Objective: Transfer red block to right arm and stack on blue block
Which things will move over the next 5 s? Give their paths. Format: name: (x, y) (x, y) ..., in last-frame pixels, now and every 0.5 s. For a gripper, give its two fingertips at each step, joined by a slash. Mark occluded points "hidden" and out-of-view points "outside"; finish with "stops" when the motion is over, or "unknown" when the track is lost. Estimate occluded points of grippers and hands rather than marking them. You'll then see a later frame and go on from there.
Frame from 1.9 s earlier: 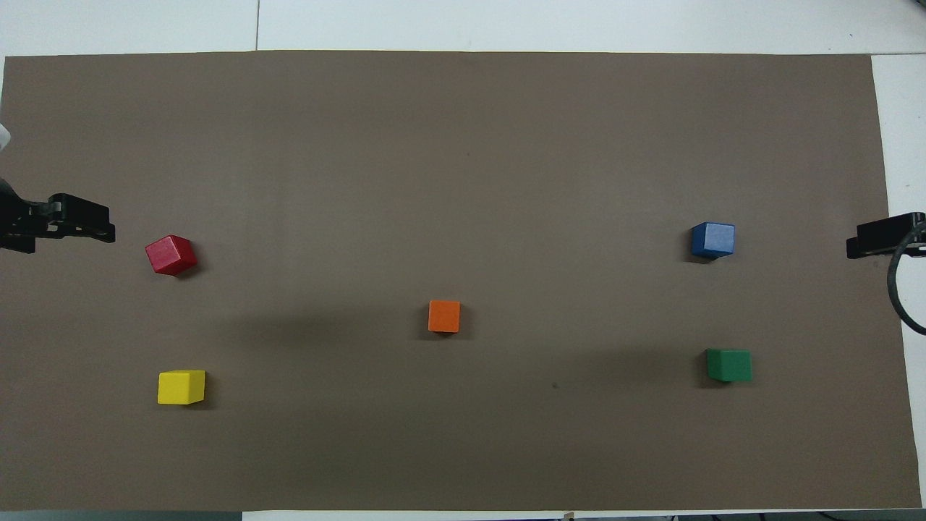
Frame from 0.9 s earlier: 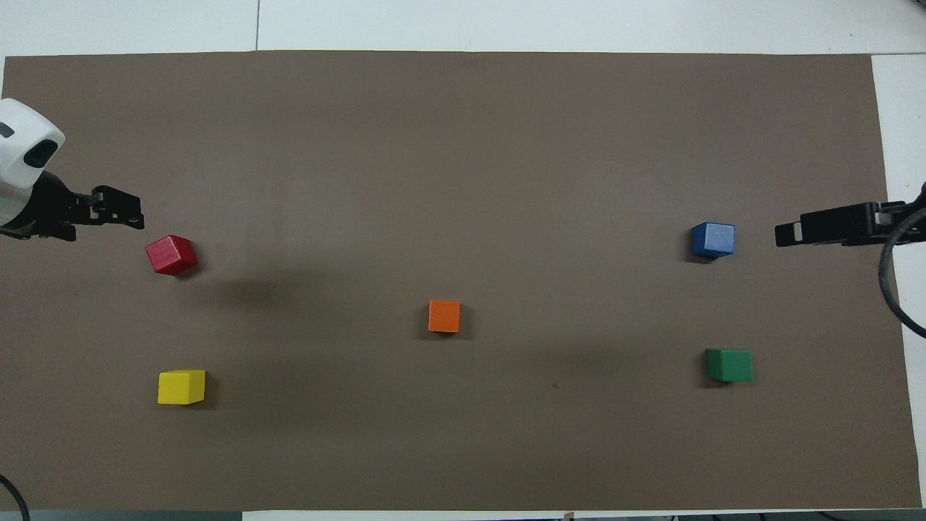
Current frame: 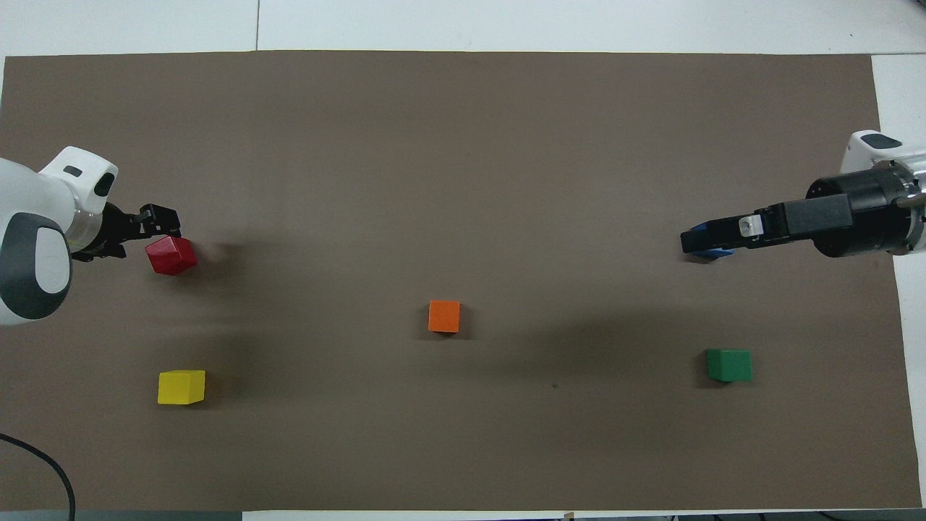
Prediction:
red block: (171, 255) (171, 255) (174, 260) (210, 252) (272, 232) (363, 234) (449, 244) (469, 255) (484, 262) (495, 269) (493, 271)
robot's left gripper: (174, 230)/(123, 249) (192, 241)/(143, 259) (191, 255)/(163, 265) (216, 241)/(193, 265) (289, 212)/(281, 251) (371, 213)/(372, 256) (466, 225)/(476, 268) (481, 232)/(494, 272) (489, 237)/(504, 277) (501, 245)/(518, 284) (500, 246)/(517, 284)
robot's right gripper: (680, 243)/(704, 234) (636, 241)/(704, 225) (556, 243)/(618, 229) (524, 248)/(582, 235) (491, 261)/(541, 249) (476, 262)/(523, 250) (467, 267)/(512, 254) (467, 267)/(512, 254) (468, 265)/(512, 252) (467, 262)/(510, 249) (466, 260)/(503, 248)

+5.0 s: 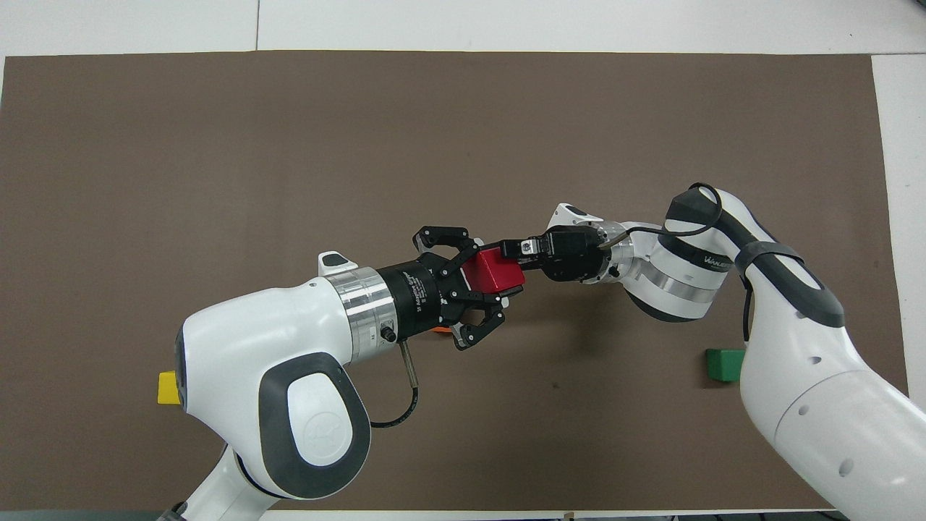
red block: (493, 271) (493, 270) (485, 264) (483, 253) (532, 240) (658, 226) (718, 204) (746, 194) (743, 210) (737, 225) (730, 230)
robot's left gripper: (500, 246)/(517, 284) (499, 245)/(516, 283) (466, 223)/(496, 284) (327, 208)/(350, 266) (240, 249)/(244, 313) (200, 250)/(161, 300) (177, 258)/(112, 275) (185, 262)/(119, 275) (147, 240)/(72, 254) (152, 249)/(77, 262) (114, 227)/(40, 245)
robot's right gripper: (466, 260)/(501, 249) (465, 257)/(489, 248) (462, 251)/(485, 244) (457, 235)/(477, 228) (510, 224)/(512, 215) (659, 214)/(641, 204) (780, 195)/(741, 193) (755, 171)/(719, 173) (761, 196)/(727, 196) (752, 209)/(719, 210) (746, 213)/(714, 214)

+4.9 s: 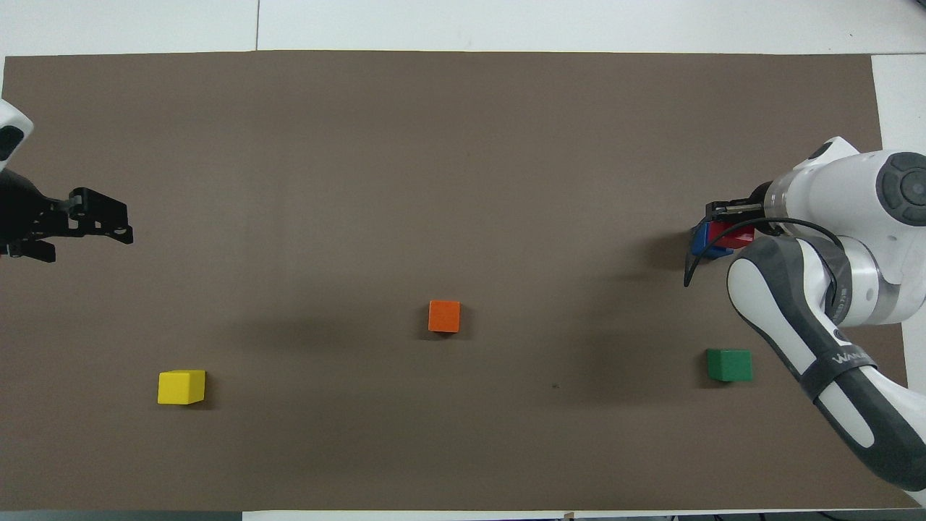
robot's left gripper: (124, 234)/(50, 251) (131, 221)/(57, 236) (120, 237)/(42, 253) (118, 249)/(40, 265) (114, 249)/(36, 265) (112, 249)/(34, 266) (108, 250)/(28, 265) stops
robot's right gripper: (746, 213)/(714, 213) (745, 213)/(713, 213) (744, 214)/(712, 215) (741, 215)/(709, 216) (741, 215)/(709, 216) (755, 215)/(701, 216) (786, 209)/(725, 209) (854, 223)/(778, 224) (883, 228)/(802, 228) (880, 233)/(800, 232) (879, 240)/(800, 239)

